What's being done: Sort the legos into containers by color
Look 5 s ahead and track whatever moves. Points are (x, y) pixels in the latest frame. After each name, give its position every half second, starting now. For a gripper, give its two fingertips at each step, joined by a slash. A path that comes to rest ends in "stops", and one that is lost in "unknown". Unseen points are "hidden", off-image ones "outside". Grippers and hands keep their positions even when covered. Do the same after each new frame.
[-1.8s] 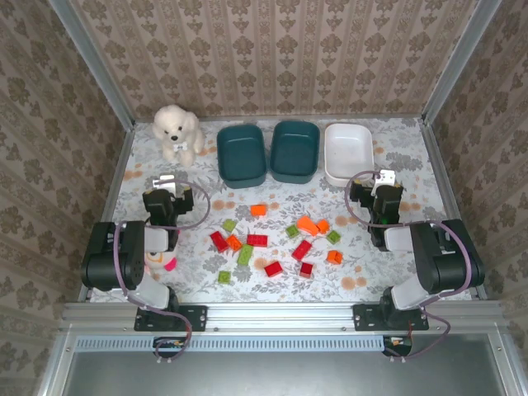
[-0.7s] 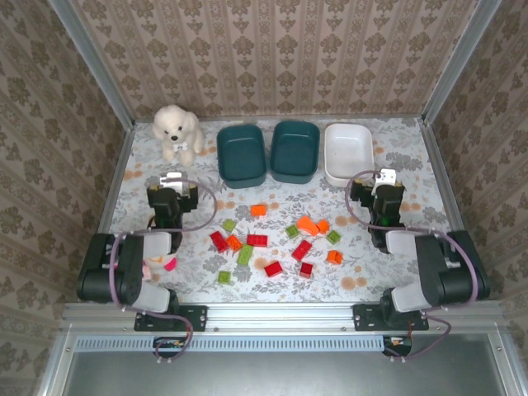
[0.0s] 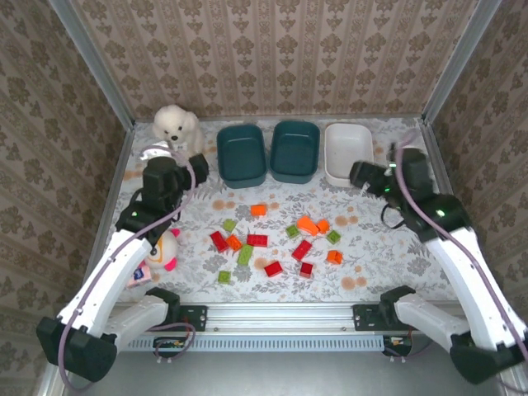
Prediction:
small orange lego brick: (334, 257) (334, 257) (334, 256) (334, 255) (336, 236) (344, 172) (346, 162) stops
small red lego brick: (306, 270) (306, 270) (306, 270) (306, 270) (306, 270) (306, 270) (306, 270) (306, 270) (306, 270) (306, 270) (356, 276)
robot's left gripper: (166, 168)/(197, 158) (223, 209)/(249, 211) (224, 214)/(249, 216) (224, 215)/(249, 218) (225, 214)/(250, 215) (231, 177)/(255, 172) (230, 171)/(254, 163) (212, 197)/(235, 186) (230, 222)/(253, 220) (291, 255)/(310, 268) (295, 268)/(315, 280)
robot's right gripper: (359, 168)/(391, 177) (332, 262)/(360, 265) (324, 256)/(345, 261) (327, 255)/(343, 260) (326, 232)/(338, 236) (341, 159)/(350, 164) (342, 159)/(353, 167) (336, 126)/(353, 136) (322, 188)/(342, 190) (353, 199)/(374, 204) (361, 205)/(383, 210)

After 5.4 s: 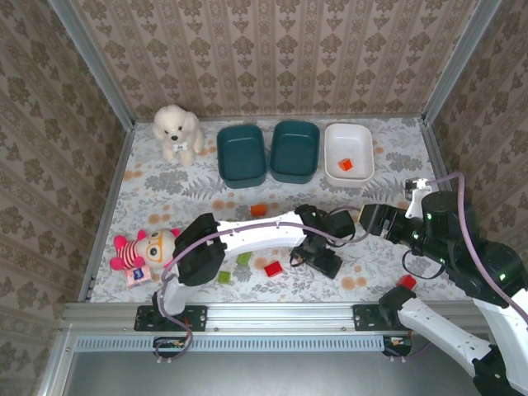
small red lego brick: (406, 283) (408, 284) (411, 285) (411, 285) (411, 285) (406, 282) (395, 274) (390, 273) (390, 273) (390, 272) (388, 266)
robot's left gripper: (305, 260)/(327, 273) (314, 240)/(336, 249) (301, 217)/(324, 222) (289, 205)/(311, 209) (287, 206)/(309, 209) (287, 205)/(309, 209) (287, 204)/(308, 207) (282, 208)/(303, 211) (279, 209)/(301, 211) (262, 212)/(283, 212) (256, 205)/(276, 203)
robot's right gripper: (362, 209)/(384, 214) (372, 211)/(396, 222) (399, 245)/(416, 270) (403, 256)/(416, 285) (409, 259)/(422, 287) (406, 260)/(419, 286) (393, 245)/(403, 269) (363, 218)/(373, 242) (392, 227)/(403, 256) (384, 254)/(397, 282) (381, 248)/(389, 270)

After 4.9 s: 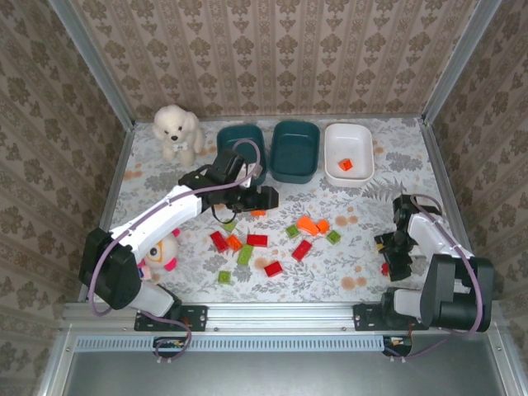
small red lego brick: (389, 269) (384, 254) (326, 175) (247, 166) (243, 168) (240, 169) (238, 170) (237, 170) (237, 170) (237, 170) hidden
robot's left gripper: (256, 206)/(276, 204) (257, 205)/(276, 202) (226, 188)/(246, 181) (192, 200)/(211, 187) (189, 206)/(209, 193) (193, 208)/(212, 195) (237, 217)/(258, 214) (272, 225)/(292, 229) (280, 229)/(302, 237) (284, 230)/(301, 237) (283, 230)/(296, 235)
robot's right gripper: (380, 253)/(390, 276) (385, 250)/(389, 262) (327, 171)/(334, 177) (244, 160)/(252, 163) (241, 162)/(251, 166) (235, 138)/(253, 144) (302, 164)/(322, 167) (339, 229)/(360, 233) stops

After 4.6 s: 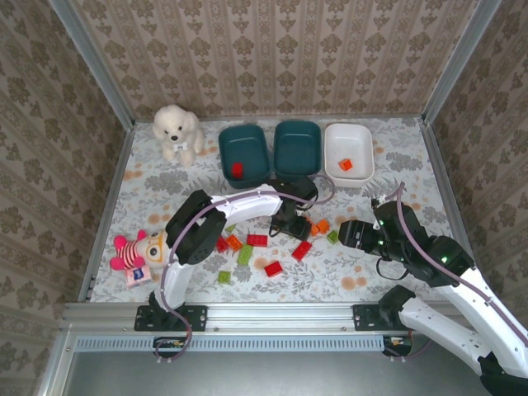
long orange lego piece: (307, 225) (307, 225) (307, 225) (307, 225) (307, 225) (307, 225) (307, 225) (314, 213) (323, 197) (332, 181) (352, 169)
robot's left gripper: (284, 231)/(300, 237) (283, 229)/(295, 234) (282, 188)/(294, 191) (287, 158)/(299, 159) (288, 162)/(305, 162) (262, 140)/(281, 133) (223, 199)/(241, 191) (214, 208)/(232, 199) (215, 210)/(232, 200) (241, 208)/(260, 202) (253, 197)/(273, 193)
robot's right gripper: (342, 230)/(363, 235) (342, 230)/(363, 235) (338, 223)/(359, 228) (333, 210)/(354, 215) (334, 208)/(356, 213) (312, 198)/(333, 195) (295, 224)/(317, 214) (300, 228)/(314, 219) (301, 226)/(308, 221) (327, 174)/(337, 173) (357, 163)/(365, 164)

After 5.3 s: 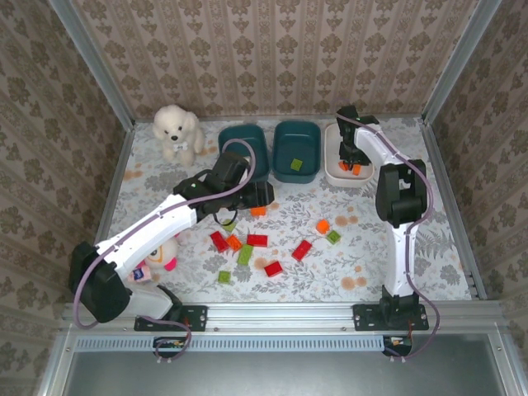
long red lego brick: (302, 250) (302, 250) (302, 250) hidden (298, 244) (283, 217) (258, 174) (250, 171) stops
robot's left gripper: (250, 198)/(270, 195) (240, 199)/(260, 197) (276, 238)/(293, 249) (290, 244)/(307, 259) (295, 248)/(303, 254) (271, 189)/(279, 192) (249, 163)/(257, 162) (246, 175)/(255, 175) (241, 169)/(256, 168) (189, 179)/(206, 171) (138, 229)/(155, 214)
robot's right gripper: (354, 162)/(362, 163) (346, 139)/(367, 142) (329, 181)/(353, 183) (350, 201)/(376, 204) (349, 201)/(374, 205) (341, 202)/(366, 206) (321, 199)/(347, 204) (316, 200)/(342, 205) (312, 202)/(338, 205) (258, 256)/(279, 239) (218, 286)/(232, 260)

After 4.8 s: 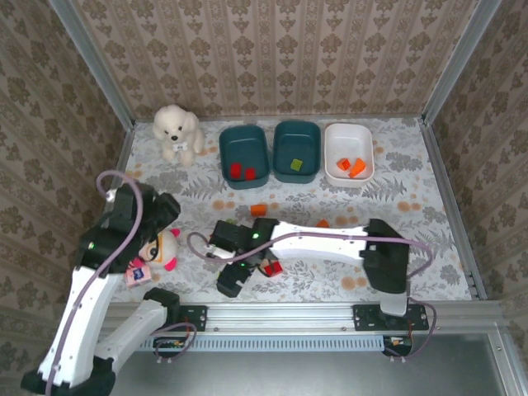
robot's left gripper: (154, 215)/(171, 202) (124, 231)/(142, 215) (126, 232)/(143, 216) (155, 218)/(172, 205) (205, 203)/(222, 196) (213, 202)/(230, 195) (212, 205)/(229, 198) (216, 230)/(232, 223) (254, 255)/(272, 267) (266, 260)/(280, 276) (272, 263)/(277, 271)
robot's right gripper: (228, 287)/(243, 263) (221, 285)/(233, 262) (225, 280)/(230, 270) (243, 213)/(251, 208) (287, 156)/(295, 156) (283, 168)/(292, 169) (278, 165)/(294, 168) (273, 159)/(291, 157) (318, 217)/(341, 217) (332, 227)/(355, 229) (331, 227)/(355, 230)

